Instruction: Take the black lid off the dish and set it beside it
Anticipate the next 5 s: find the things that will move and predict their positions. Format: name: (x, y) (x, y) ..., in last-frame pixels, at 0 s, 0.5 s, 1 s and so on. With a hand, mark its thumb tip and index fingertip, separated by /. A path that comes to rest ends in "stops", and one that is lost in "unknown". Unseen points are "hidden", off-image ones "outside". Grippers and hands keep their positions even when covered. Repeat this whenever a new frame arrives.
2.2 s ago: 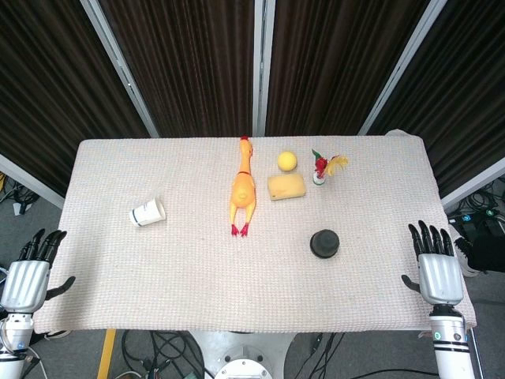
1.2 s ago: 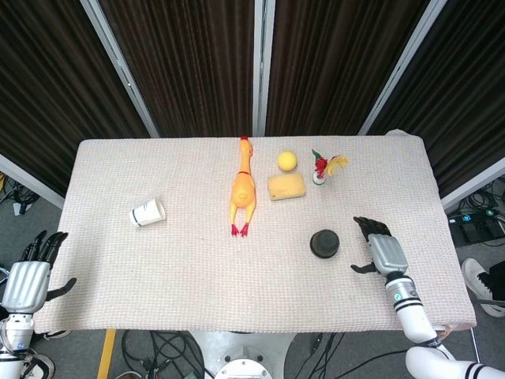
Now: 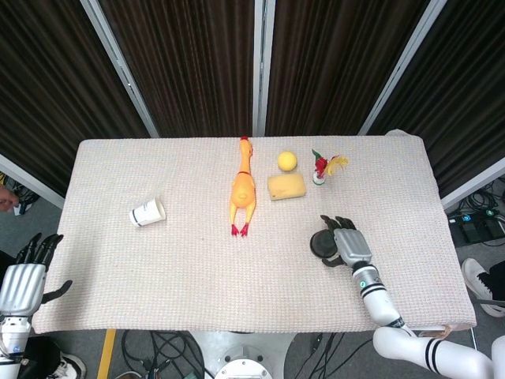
black cup-shaped lid: (325, 243) (325, 243) (325, 243) (321, 227) (315, 206) (341, 206) (317, 221) (324, 218) (339, 212) (331, 219) (301, 228)
black round dish with white dice: (324, 244) (324, 244) (324, 244) (320, 228) (314, 207) (341, 206) (317, 221) (324, 218) (339, 213) (331, 219) (301, 229)
left robot hand: (70, 282)/(62, 235) (68, 282)/(60, 236) (67, 284)/(58, 237) (67, 283)/(58, 237) (68, 282)/(59, 235) (70, 281)/(62, 234) (75, 279)/(67, 233) stops
right robot hand: (323, 260)/(321, 216) (322, 259)/(321, 216) (322, 258)/(321, 216) (318, 244)/(317, 198) (312, 226)/(312, 173) (338, 223)/(338, 175) (315, 239)/(313, 188) (322, 236)/(319, 186) (337, 230)/(335, 182) (330, 236)/(327, 188) (304, 246)/(291, 200)

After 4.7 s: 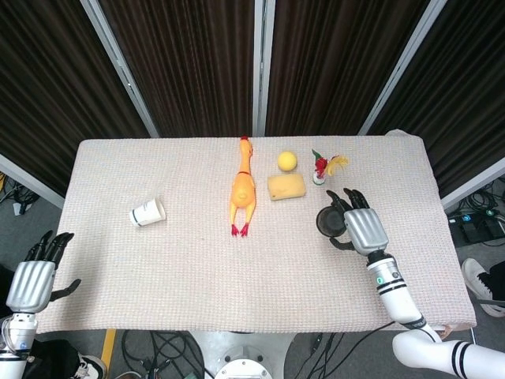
black cup-shaped lid: (332, 221) (274, 235) (304, 221) (326, 232) (327, 247) (331, 252) (331, 252) (331, 251) (330, 249) (335, 238) (371, 231)
black round dish with white dice: (332, 222) (274, 235) (304, 223) (326, 233) (327, 248) stops
left robot hand: (80, 280)/(73, 234) (76, 280)/(68, 233) (75, 280)/(68, 234) (76, 283)/(69, 237) (74, 285)/(68, 239) (75, 285)/(69, 238) (75, 284)/(68, 238) (73, 286)/(65, 239) (71, 287)/(63, 241) (73, 286)/(64, 239) (75, 284)/(68, 237)
right robot hand: (331, 238)/(327, 191) (279, 252)/(260, 207) (306, 239)/(294, 192) (326, 250)/(319, 204) (329, 264)/(321, 221) (333, 270)/(324, 225) (338, 266)/(328, 220) (334, 264)/(325, 227) (332, 262)/(326, 233) (337, 251)/(333, 221) (372, 244)/(372, 215)

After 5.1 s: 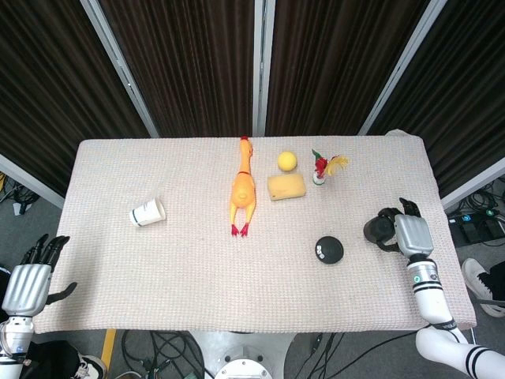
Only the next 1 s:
right robot hand: (379, 242)/(380, 214) (380, 248)/(381, 196) (415, 255)/(430, 202)

